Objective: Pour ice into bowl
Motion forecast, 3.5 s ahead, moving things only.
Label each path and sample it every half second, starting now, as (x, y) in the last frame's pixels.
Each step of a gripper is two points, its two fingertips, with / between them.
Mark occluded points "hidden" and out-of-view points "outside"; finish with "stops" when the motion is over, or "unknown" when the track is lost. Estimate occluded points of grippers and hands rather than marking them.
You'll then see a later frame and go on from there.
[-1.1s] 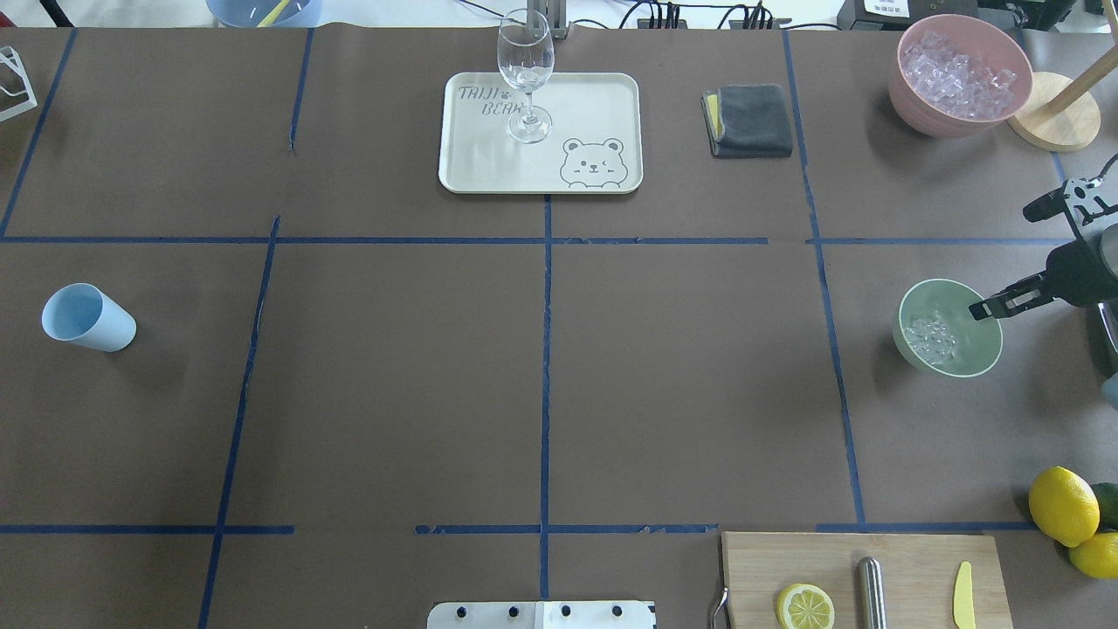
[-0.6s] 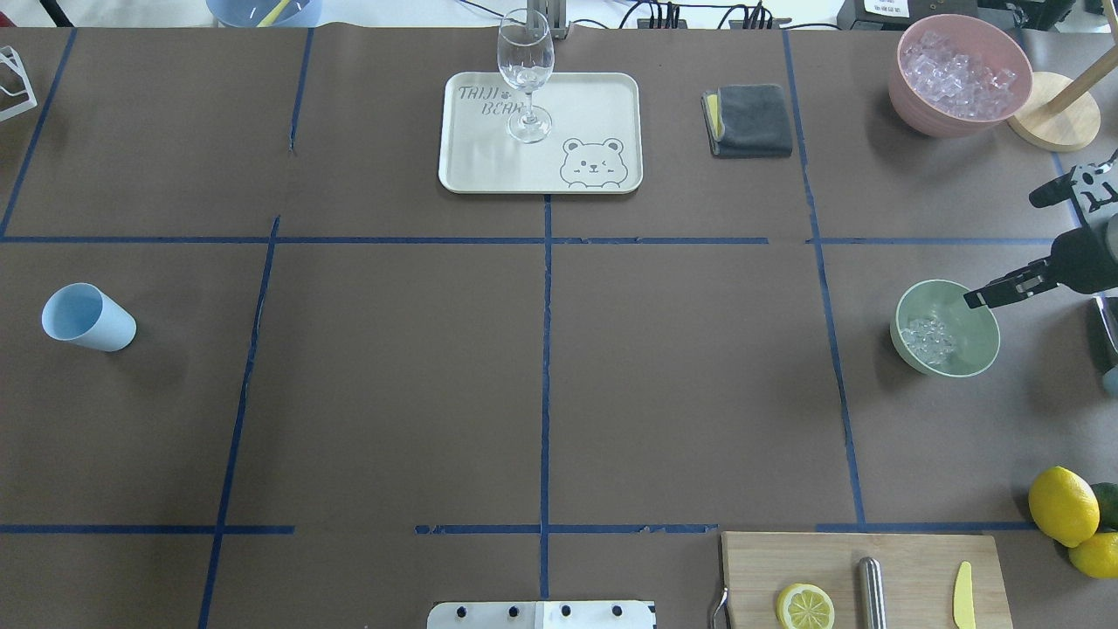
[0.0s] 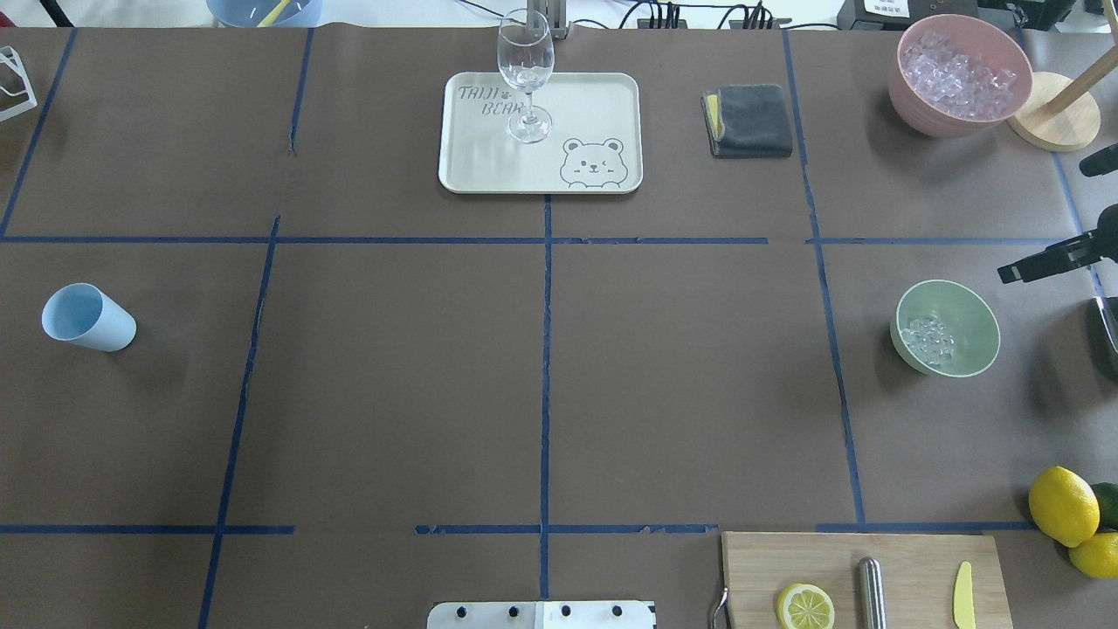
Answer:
robot's right gripper: (1042, 261)/(1090, 242) outside outside outside outside outside outside outside

